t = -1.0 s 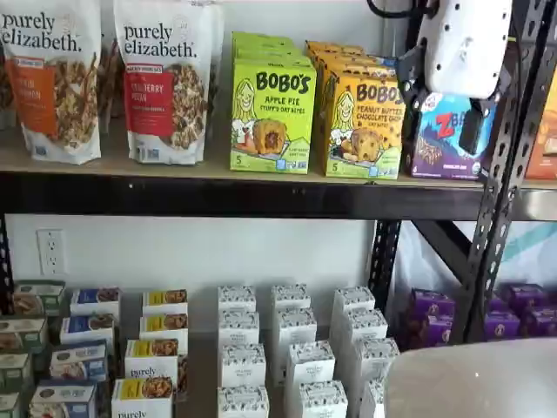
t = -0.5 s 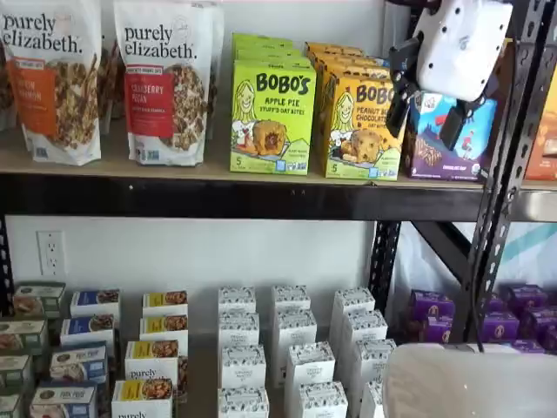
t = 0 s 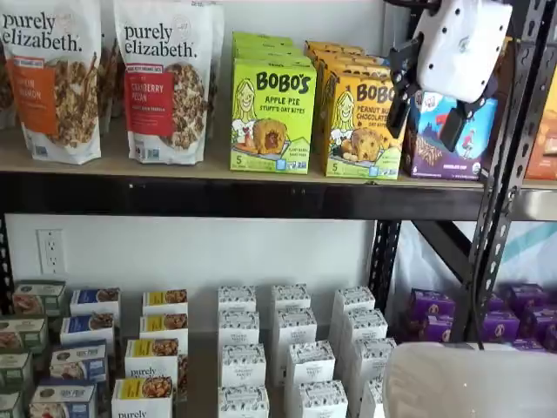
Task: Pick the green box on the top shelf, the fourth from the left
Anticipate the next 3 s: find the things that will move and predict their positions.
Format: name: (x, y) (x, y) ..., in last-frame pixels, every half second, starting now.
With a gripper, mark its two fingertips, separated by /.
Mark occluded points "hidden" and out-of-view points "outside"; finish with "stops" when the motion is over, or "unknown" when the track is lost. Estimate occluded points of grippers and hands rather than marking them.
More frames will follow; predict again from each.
white gripper with black fingers: (393, 136)/(448, 149) (390, 133)/(445, 146) (380, 126)/(434, 138) (363, 122)/(416, 132) (346, 111)/(399, 121) (329, 100)/(383, 110) (319, 94)/(372, 104)

